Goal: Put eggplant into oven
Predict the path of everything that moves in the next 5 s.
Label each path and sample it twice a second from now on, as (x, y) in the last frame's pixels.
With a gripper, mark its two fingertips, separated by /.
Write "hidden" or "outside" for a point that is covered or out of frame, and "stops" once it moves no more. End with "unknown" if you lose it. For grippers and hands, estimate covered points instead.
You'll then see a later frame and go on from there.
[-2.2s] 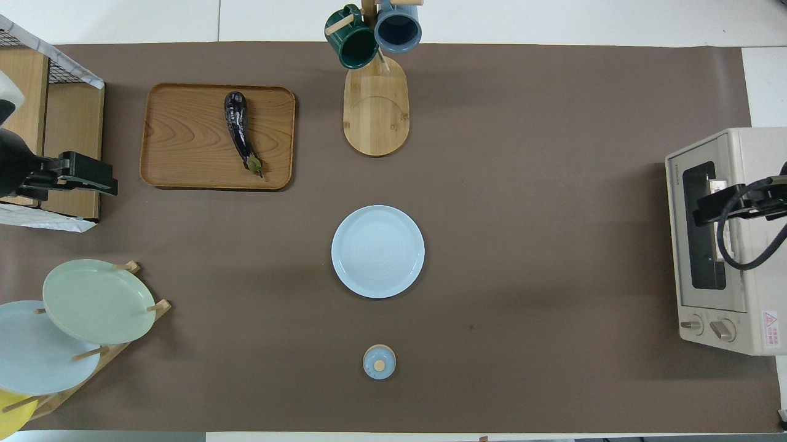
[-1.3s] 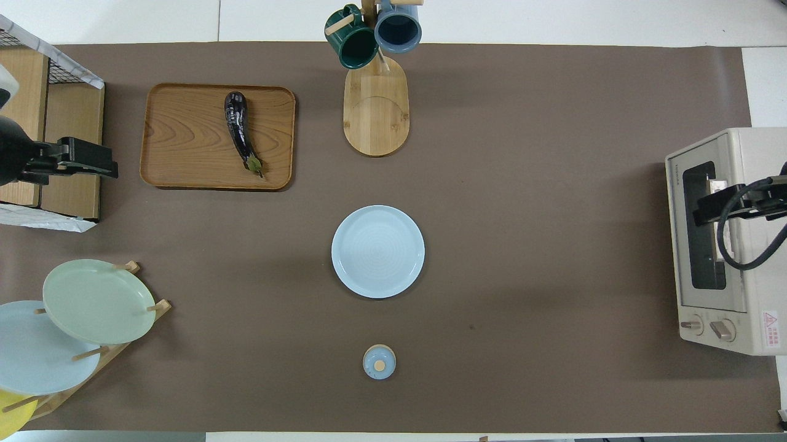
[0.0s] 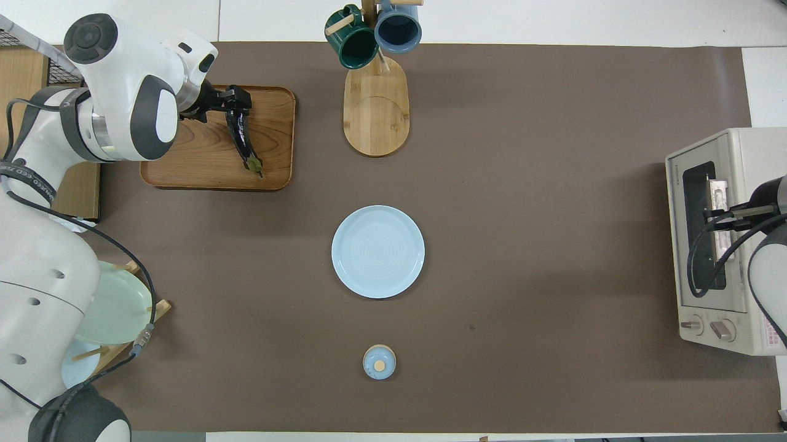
dark purple eggplant: (241, 133) (241, 133) (243, 133) (245, 131) (293, 163) (359, 242) (374, 263) (370, 262) (366, 260) (367, 260) hidden
oven door with glass window: (706, 223) (706, 223) (706, 223) (703, 224) (667, 225) (645, 228) (640, 230) stops
robot's left gripper: (242, 107)/(203, 114) (245, 117)/(210, 124) (247, 119)/(230, 122) (245, 115)/(228, 119) (300, 146)/(280, 152) (364, 220)/(346, 222) (381, 246)/(363, 248) (385, 244)/(354, 247) (351, 201)/(304, 209) (231, 150)/(178, 158) (176, 172)/(115, 175)
robot's right gripper: (714, 222)/(713, 223) (719, 230)/(718, 230) (716, 229)/(715, 230) (708, 229)/(708, 229) (640, 231)/(639, 231) (603, 232)/(602, 232) (593, 234)/(592, 234) (581, 236)/(581, 236) (532, 228)/(523, 229) (466, 231)/(427, 235) (360, 263)/(314, 266)

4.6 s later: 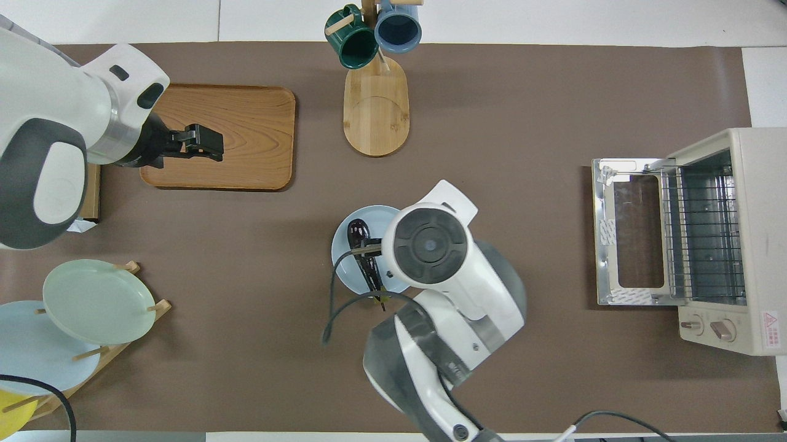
dark purple eggplant: (365, 260) hidden (370, 259) (387, 262) (434, 225) hidden (658, 196) hidden hidden hidden hidden
light blue plate: (378, 250) (378, 250) (378, 250) (382, 268) (423, 237) hidden (642, 217) hidden hidden hidden hidden
robot's left gripper: (213, 152)/(158, 159) (174, 178)/(113, 181) (169, 185)/(107, 188) (148, 197)/(83, 201) (153, 201)/(87, 204) (152, 206)/(87, 209) stops
robot's right gripper: (430, 242)/(381, 246) (356, 263)/(316, 265) (345, 271)/(318, 274) (341, 274)/(336, 275) (379, 245)/(375, 246) (501, 206)/(496, 207) (580, 220)/(576, 222) (629, 223)/(625, 225) (653, 233)/(649, 234) (657, 234)/(632, 239) (590, 218)/(586, 219)

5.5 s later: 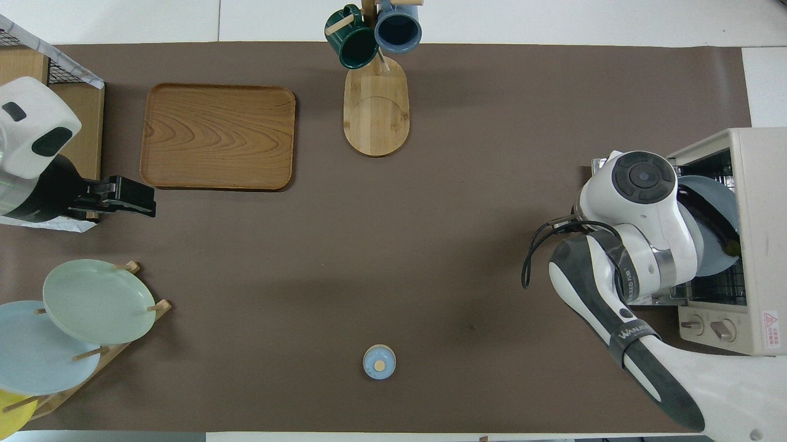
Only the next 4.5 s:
light blue plate: (701, 226) (701, 226) (706, 225) hidden hidden (728, 225) stops
oven door with glass window: (637, 231) (637, 231) (637, 231) (706, 223) stops
robot's right gripper: (577, 226)/(576, 226) (584, 228)/(584, 228) (597, 224)/(597, 224) (697, 207)/(696, 207) (721, 205)/(721, 205) (746, 198)/(742, 199) (746, 202)/(718, 209) (770, 198)/(703, 208) stops

